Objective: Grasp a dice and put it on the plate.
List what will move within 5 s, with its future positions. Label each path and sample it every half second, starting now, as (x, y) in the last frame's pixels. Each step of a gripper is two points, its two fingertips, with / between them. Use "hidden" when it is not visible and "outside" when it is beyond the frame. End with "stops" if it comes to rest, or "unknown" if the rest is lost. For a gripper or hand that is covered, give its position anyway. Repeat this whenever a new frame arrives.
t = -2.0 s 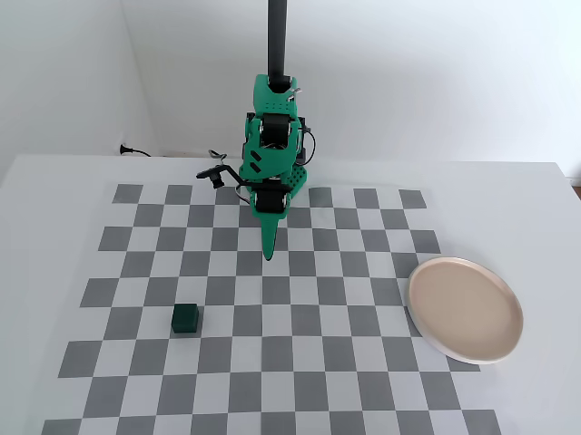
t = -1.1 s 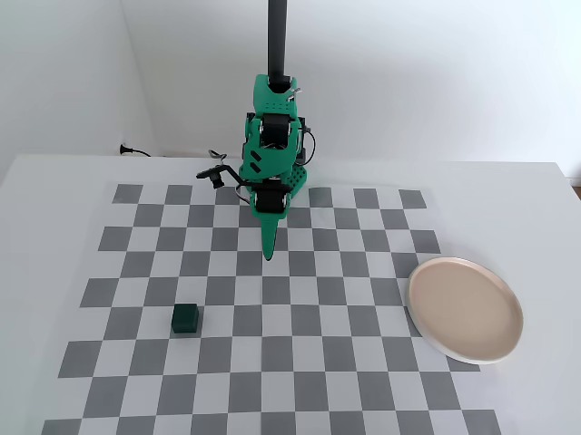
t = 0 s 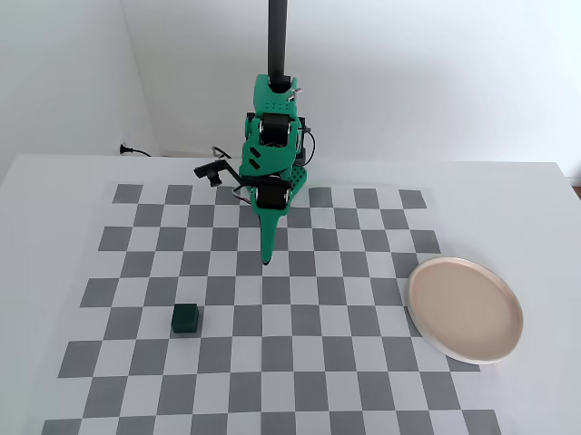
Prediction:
gripper: (263, 265)/(263, 265) (267, 263)/(267, 263) (268, 265)/(268, 265) (265, 265)/(265, 265) (246, 263)/(246, 263) (223, 258)/(223, 258) (203, 251)/(205, 251) (201, 252)/(224, 262) (198, 258)/(223, 269) (179, 276)/(200, 289) (166, 300)/(190, 314)

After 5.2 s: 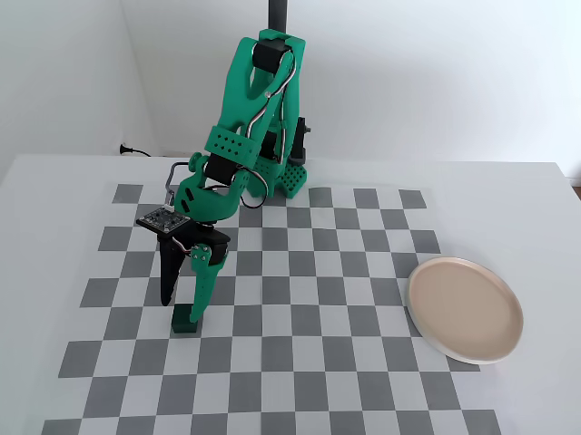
dark green cube: (185, 318) (185, 318) (185, 318) (185, 318) (185, 318) (185, 318) (186, 319) (189, 321) (198, 321) (229, 311) (260, 300)
gripper: (166, 309)/(189, 323) (174, 316)/(199, 329) (180, 325)/(206, 337) (163, 321)/(186, 333) (166, 320)/(194, 334) (168, 322)/(197, 337) (174, 327)/(203, 340) (182, 324)/(208, 335) (182, 327)/(199, 334) (189, 325)/(206, 332) (235, 318)/(254, 321)

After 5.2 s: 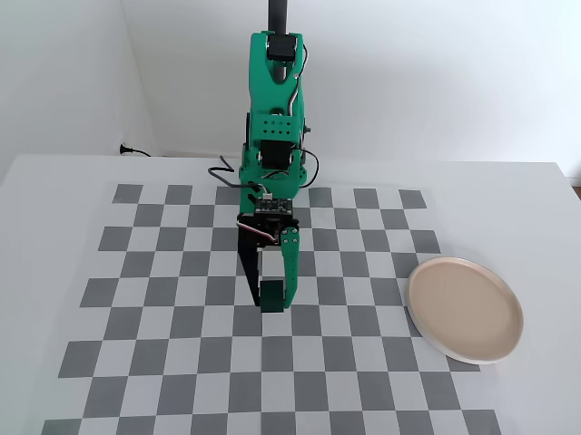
dark green cube: (272, 296) (314, 275) (356, 254) (385, 254) (412, 258) (441, 275) (470, 291) (475, 303) (468, 305) (468, 311) (468, 311)
gripper: (260, 309)/(280, 310) (320, 280)/(339, 276) (354, 266)/(370, 259) (382, 271)/(396, 262) (407, 274)/(419, 264) (441, 282)/(450, 270) (468, 304)/(476, 292) (472, 314)/(481, 300) (460, 317)/(474, 299) (454, 300)/(470, 284) (391, 284)/(408, 275)

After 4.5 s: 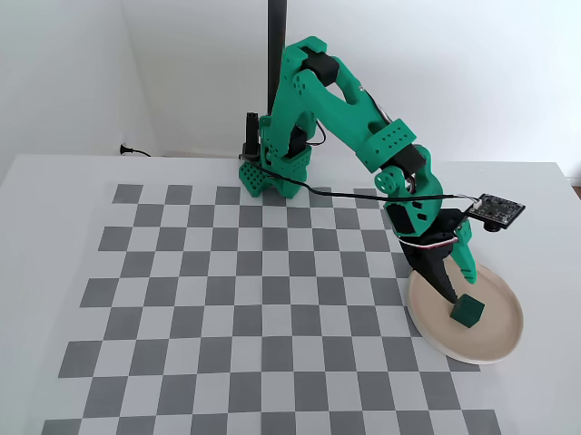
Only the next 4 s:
gripper: (454, 300)/(470, 284) (391, 284)/(408, 275) (340, 275)/(353, 271) (312, 258)/(312, 258) (301, 260)/(301, 260) (279, 264)/(279, 264) (266, 260)/(266, 260) stops

